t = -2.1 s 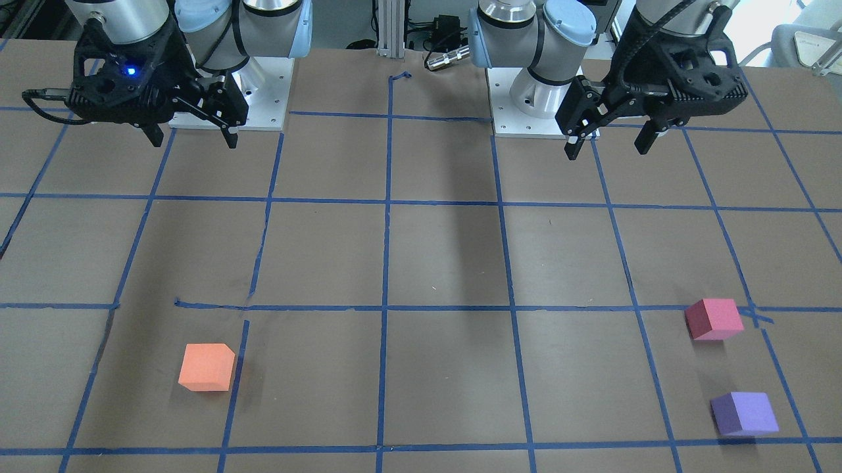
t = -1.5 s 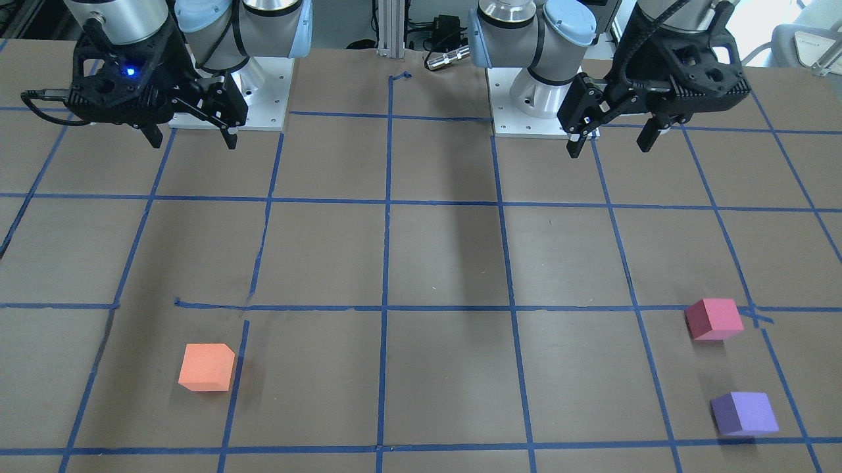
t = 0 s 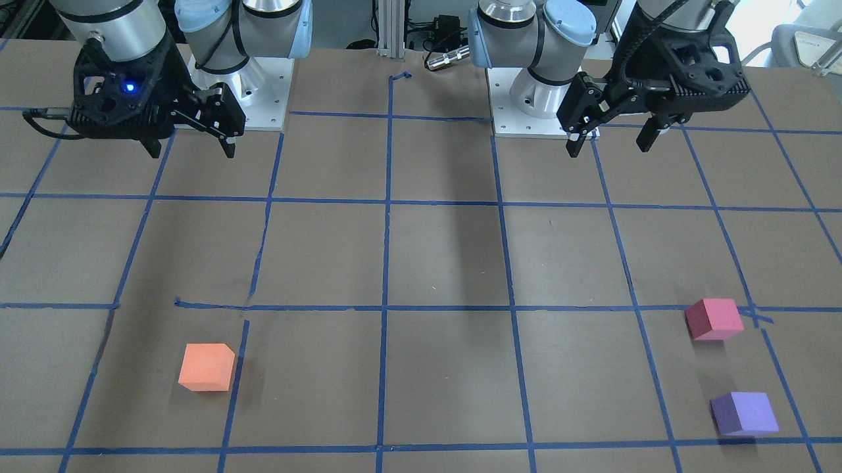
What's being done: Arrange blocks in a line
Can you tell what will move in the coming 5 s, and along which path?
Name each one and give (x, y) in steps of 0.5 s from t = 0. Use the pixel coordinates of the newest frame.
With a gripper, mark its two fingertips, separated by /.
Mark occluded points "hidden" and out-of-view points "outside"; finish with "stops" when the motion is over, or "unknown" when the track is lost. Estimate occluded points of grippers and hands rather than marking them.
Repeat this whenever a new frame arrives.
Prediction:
orange block: (207, 367) (207, 367) (207, 367) (207, 367) (207, 367) (209, 366) (256, 356) (351, 337) (387, 341) (411, 350) (414, 350)
robot's right gripper: (231, 168)/(163, 170) (234, 264)/(170, 266) (226, 333)/(167, 333) (229, 363)/(175, 360) (234, 367)/(186, 365) (227, 370)/(194, 368) (270, 357)/(235, 356) (374, 330)/(341, 329) (414, 330)/(383, 331) (425, 344)/(394, 345) (429, 350)/(399, 351)

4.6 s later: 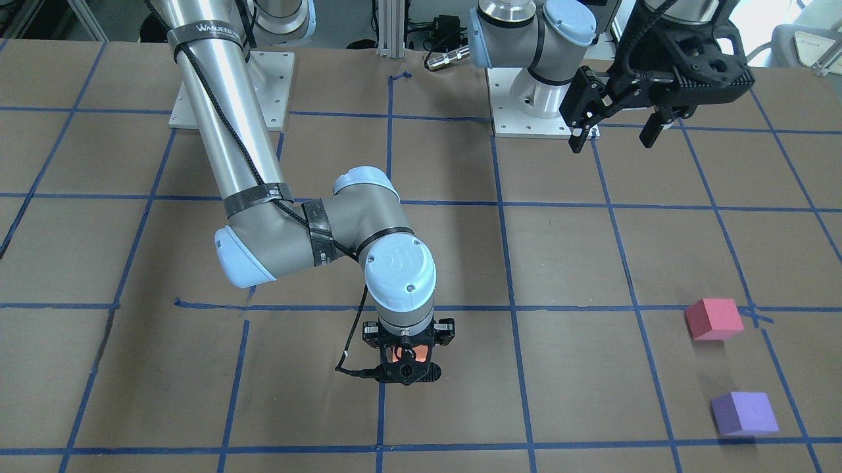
robot's left gripper: (640, 145)/(576, 150) (642, 140)/(577, 145) (642, 138)/(577, 143) (652, 140)/(586, 145) (677, 134)/(608, 142) (627, 259)/(567, 268) (503, 365)/(443, 362) (446, 372)/(392, 366) (440, 362)/(389, 359) (426, 354)/(377, 352) (434, 355)/(391, 354)
robot's right gripper: (425, 345)/(395, 345) (430, 350)/(399, 351) (442, 345)/(391, 346) (413, 310)/(355, 309) (347, 239)/(282, 239) (282, 189)/(219, 190) (264, 183)/(199, 183) (259, 181)/(193, 178) (247, 179)/(181, 179) (255, 178)/(191, 181) (264, 173)/(200, 179)

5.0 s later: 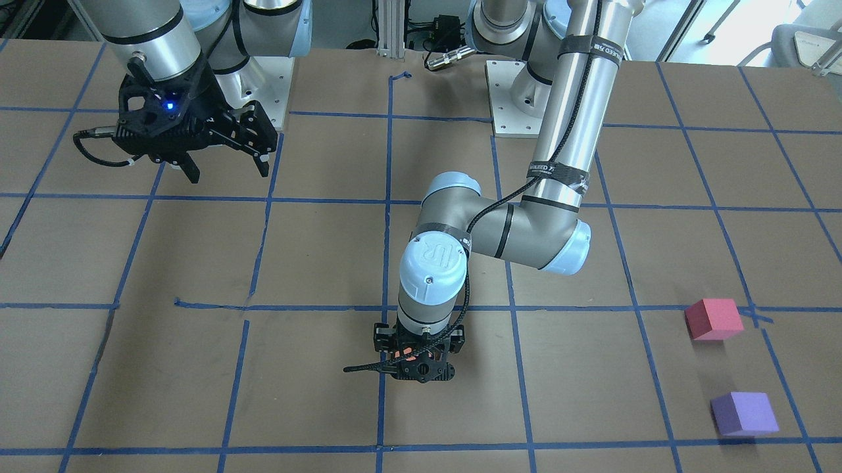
orange block: (417, 349) (512, 355) (608, 361) (704, 368) (759, 372) (755, 372) (747, 369) (739, 366) (732, 364) stops
robot's left gripper: (434, 355)/(389, 354) (450, 348)/(420, 349) (583, 357)/(551, 361) (741, 370)/(706, 369) (775, 381)/(743, 380) (760, 379)/(730, 377) (752, 378)/(723, 375) (737, 372)/(710, 369) stops
robot's right gripper: (264, 173)/(201, 179) (257, 174)/(192, 178) (252, 173)/(187, 176) (252, 174)/(187, 176) (252, 173)/(187, 176) (252, 173)/(187, 175) (252, 174)/(187, 176) (252, 174)/(187, 176) (251, 174)/(186, 176) (252, 174)/(187, 177) (243, 174)/(177, 175)

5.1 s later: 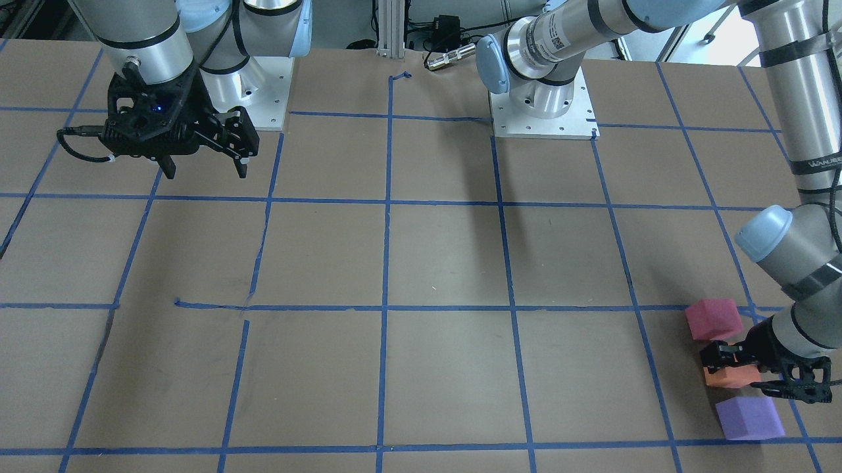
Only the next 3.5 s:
robot's left gripper: (732, 374)/(706, 371) (744, 373)/(703, 368) (757, 371)/(708, 365) (747, 340)/(698, 333) (771, 225)/(715, 217) (712, 163)/(654, 168) (601, 158)/(539, 168) (593, 163)/(531, 169)
robot's right gripper: (242, 174)/(176, 174) (243, 168)/(179, 168) (242, 163)/(177, 162) (239, 155)/(173, 154) stops

